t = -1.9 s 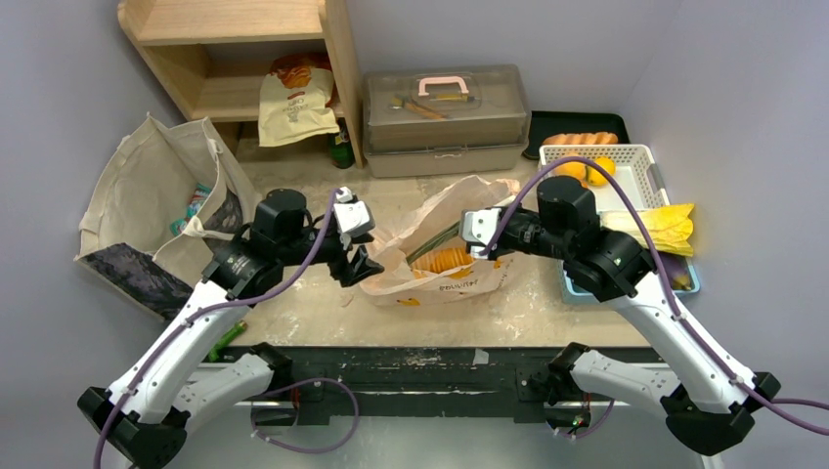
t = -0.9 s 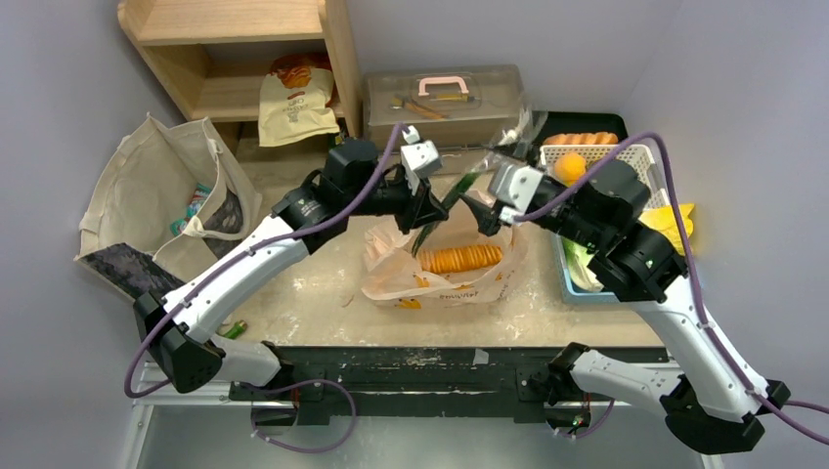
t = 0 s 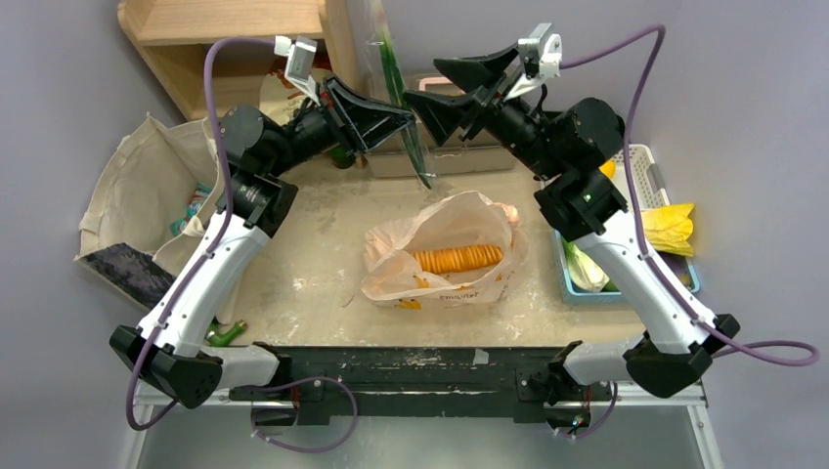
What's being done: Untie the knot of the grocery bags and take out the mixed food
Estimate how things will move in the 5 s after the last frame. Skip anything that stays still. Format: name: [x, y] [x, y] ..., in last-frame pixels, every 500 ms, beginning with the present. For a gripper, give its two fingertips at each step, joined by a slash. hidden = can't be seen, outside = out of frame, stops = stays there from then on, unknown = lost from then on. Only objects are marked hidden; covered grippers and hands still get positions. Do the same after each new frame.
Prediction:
wrapped green onions: [398, 83] [402, 91] [405, 96] [408, 93] [510, 72] [585, 67] [613, 109] [622, 144] [619, 171] [621, 205] [624, 239]
robot's left gripper: [411, 112]/[411, 113] [415, 122]/[415, 122] [418, 131]/[418, 132] [408, 138]/[417, 157] [363, 158]/[387, 185] [358, 170]/[384, 191] [358, 174]/[385, 195] [360, 175]/[387, 193] [363, 176]/[388, 194] [364, 178]/[389, 196] [365, 186]/[389, 205]
robot's right gripper: [407, 93]/[431, 66] [401, 86]/[413, 67] [395, 95]/[403, 82] [405, 95]/[405, 95] [497, 44]/[497, 44] [578, 59]/[578, 59] [616, 116]/[616, 116] [609, 136]/[609, 136] [609, 193]/[609, 193] [619, 249]/[620, 247] [620, 241]/[635, 214]

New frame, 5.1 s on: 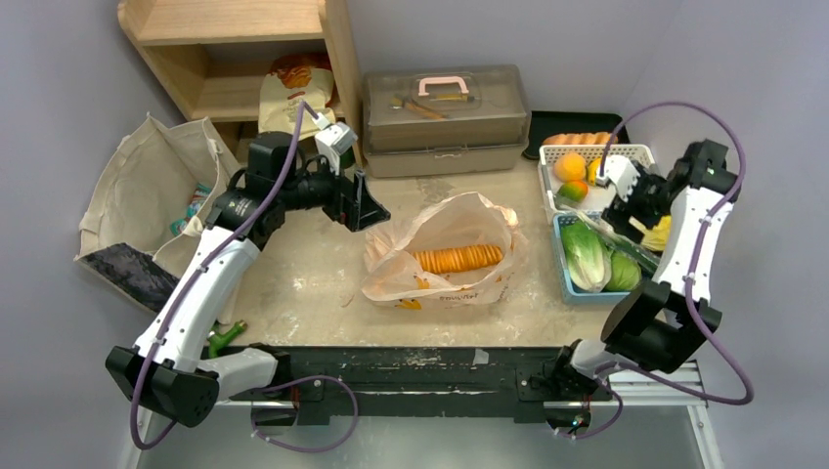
banana-print plastic bag: [444, 251] [444, 251] [443, 272] [443, 274] [446, 262] [447, 254] [447, 252] [445, 251] [441, 251] stops
long ridged orange bread: [459, 259] [459, 259] [451, 260] [454, 262] [457, 259] [460, 255] [460, 252] [452, 248] [441, 242] [433, 232] [409, 214]
robot's left gripper: [365, 196]/[388, 214] [373, 243]/[394, 259] [386, 278]/[386, 278] [380, 301]/[380, 301] [386, 252]/[386, 252] [388, 252]/[388, 252] [388, 250]/[388, 250] [389, 247]/[389, 247] [381, 245]/[381, 245] [376, 244]/[376, 244] [360, 257]/[360, 257]
robot's right gripper: [611, 228]/[627, 199] [466, 202]/[467, 191] [456, 268]/[457, 267] [454, 289]/[457, 270] [448, 273]/[450, 253] [454, 270]/[452, 247] [457, 263]/[456, 260] [447, 233]/[447, 233] [443, 231]/[443, 231] [453, 230]/[453, 230] [457, 215]/[457, 215]

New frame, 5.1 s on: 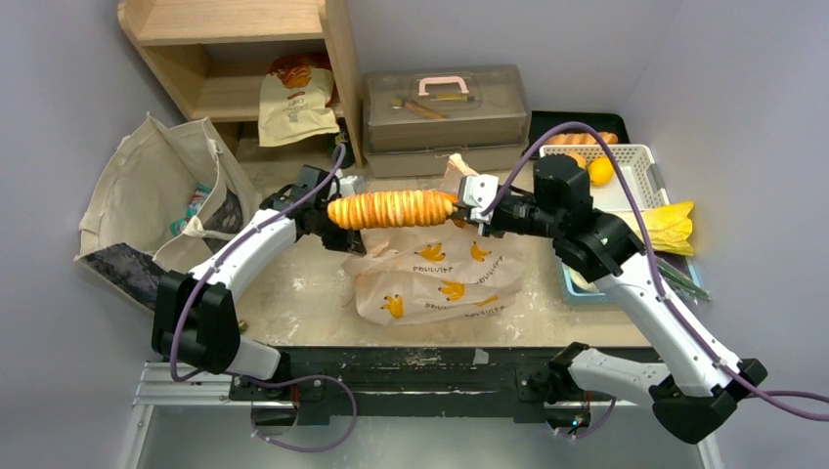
banana-print plastic bag: [437, 254] [440, 258] [439, 255] [439, 258] [439, 264] [440, 276] [444, 302] [446, 316] [448, 322] stops
long ridged orange bread: [400, 209] [327, 154] [402, 82] [418, 127] [413, 144] [405, 152] [396, 149] [402, 145] [420, 137] [545, 104] [578, 100]
robot's left gripper: [365, 252]/[365, 252] [372, 244]/[372, 244] [356, 238]/[378, 243] [335, 157]/[359, 178] [352, 154]/[370, 149] [369, 145]/[374, 141] [368, 138]/[369, 137] [367, 140]/[368, 139] [355, 148]/[368, 141] [353, 154]/[366, 147] [352, 162]/[365, 155]
robot's right gripper: [449, 210]/[450, 210] [371, 176]/[371, 176] [454, 99]/[455, 98] [472, 147]/[472, 147] [469, 159]/[469, 159] [444, 159]/[445, 159] [396, 165]/[404, 117] [372, 171]/[375, 138] [397, 145]/[398, 139] [538, 103]/[540, 98] [570, 90]/[573, 86]

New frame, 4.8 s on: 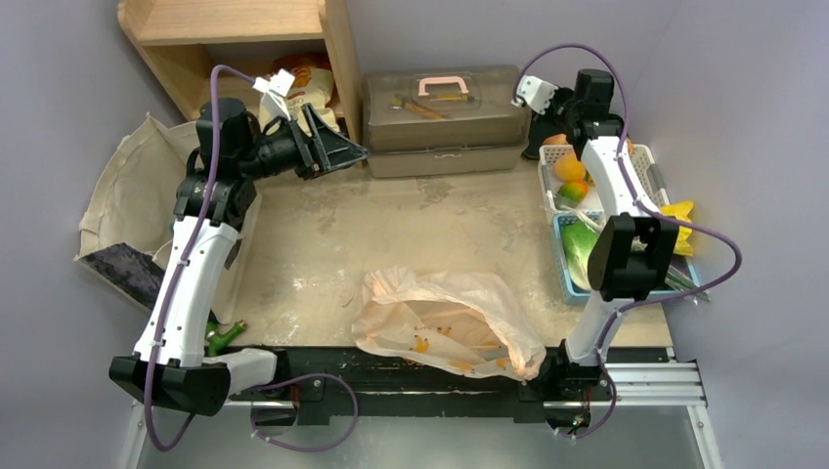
banana-print plastic bag: [448, 323] [448, 323] [448, 323] [448, 323] [448, 323] [448, 323] [448, 323] [448, 323] [447, 322] [445, 321] [463, 311]
long ridged orange bread: [571, 106] [587, 92] [584, 101] [580, 110] [578, 118] stops
robot's left gripper: [353, 159]/[366, 152] [351, 165]/[365, 159] [351, 170]/[366, 163] [352, 173]/[367, 164] [353, 173]/[368, 164] [349, 178]/[368, 176] [363, 246]/[378, 276] [333, 212]/[360, 235] [184, 199]/[233, 199] [217, 215]/[224, 215] [247, 216]/[247, 216]
robot's right gripper: [556, 105]/[559, 101] [567, 76]/[570, 72] [574, 78]/[576, 74] [568, 97]/[582, 73] [553, 110]/[574, 82] [539, 80]/[573, 54] [504, 172]/[530, 136] [493, 279]/[505, 247] [469, 298]/[473, 265] [464, 287]/[464, 287] [477, 249]/[477, 249]

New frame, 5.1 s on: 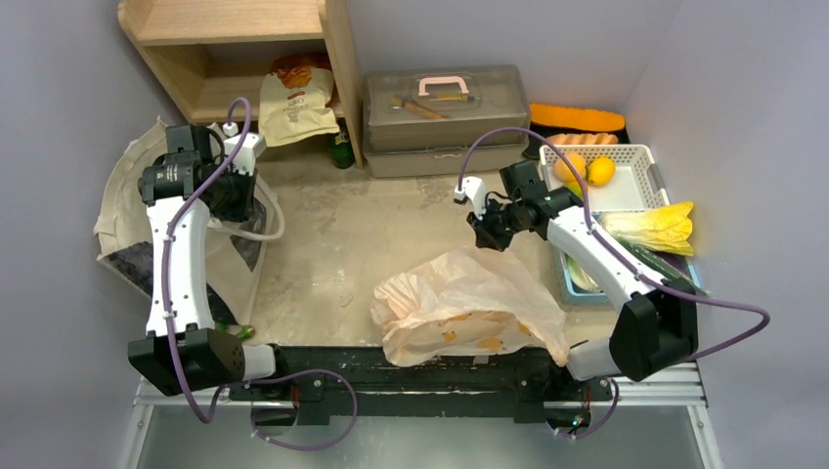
banana-print plastic bag: [468, 308] [482, 238] [485, 220] [493, 218] [497, 218] [500, 217] [503, 217] [505, 217] [505, 219] [505, 217] [492, 190]
canvas tote bag: [185, 222] [252, 231] [305, 247] [362, 255] [390, 241] [408, 241] [426, 242] [443, 242] [443, 243] [448, 242] [445, 250]
teal candy packet: hidden hidden hidden hidden [387, 247] [407, 240] [428, 232] [446, 226] [440, 234] [438, 225] [448, 236]
orange candy packet: hidden hidden hidden hidden [424, 245] [441, 235] [459, 225] [475, 217] [464, 220] [456, 208] [454, 215]
robot's left gripper: [256, 216]/[256, 216] [294, 212]/[294, 212] [358, 224]/[358, 224] [433, 212]/[437, 216] [345, 158]/[374, 184] [314, 210]/[347, 226] [362, 242]/[362, 242] [376, 278]/[377, 279] [366, 278]/[368, 280] [385, 292]/[385, 294] [383, 270]/[395, 295]
robot's right gripper: [477, 244]/[477, 244] [517, 188]/[517, 188] [519, 177]/[547, 168] [502, 135]/[539, 122] [463, 165]/[494, 151] [448, 206]/[473, 189] [460, 163]/[460, 163] [451, 193]/[451, 193] [434, 216]/[455, 179] [468, 198]/[468, 198] [467, 196]/[467, 196]

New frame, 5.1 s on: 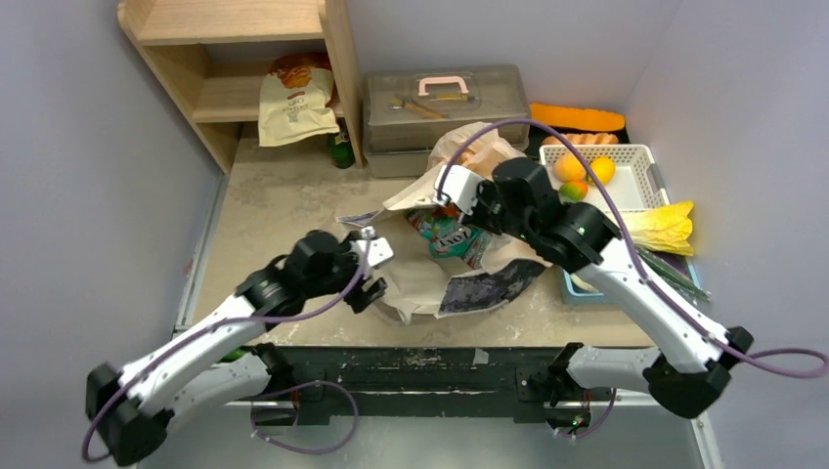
teal candy packet: [449, 238] [452, 250] [455, 251] [456, 251] [456, 251] [456, 251] [456, 252] [457, 254] [460, 257] [455, 250] [452, 247]
orange candy packet: [453, 216] [447, 234] [448, 235] [450, 236] [452, 236] [449, 236] [451, 236] [451, 237] [419, 217] [287, 78] hidden
robot's left gripper: [369, 264]/[384, 291] [396, 254]/[400, 290] [440, 247]/[435, 281] [446, 237]/[441, 268] [447, 242]/[446, 252] [443, 236]/[443, 236] [441, 235]/[438, 265] [449, 230]/[448, 236] [413, 234]/[413, 234] [308, 144]/[308, 144] outside
robot's right gripper: [472, 202]/[472, 202] [462, 210]/[462, 210] [459, 213]/[459, 213] [458, 215]/[458, 215] [458, 216]/[458, 216] [458, 213]/[458, 213] [458, 213]/[458, 213] [458, 213]/[458, 213] [461, 206]/[461, 206] stops

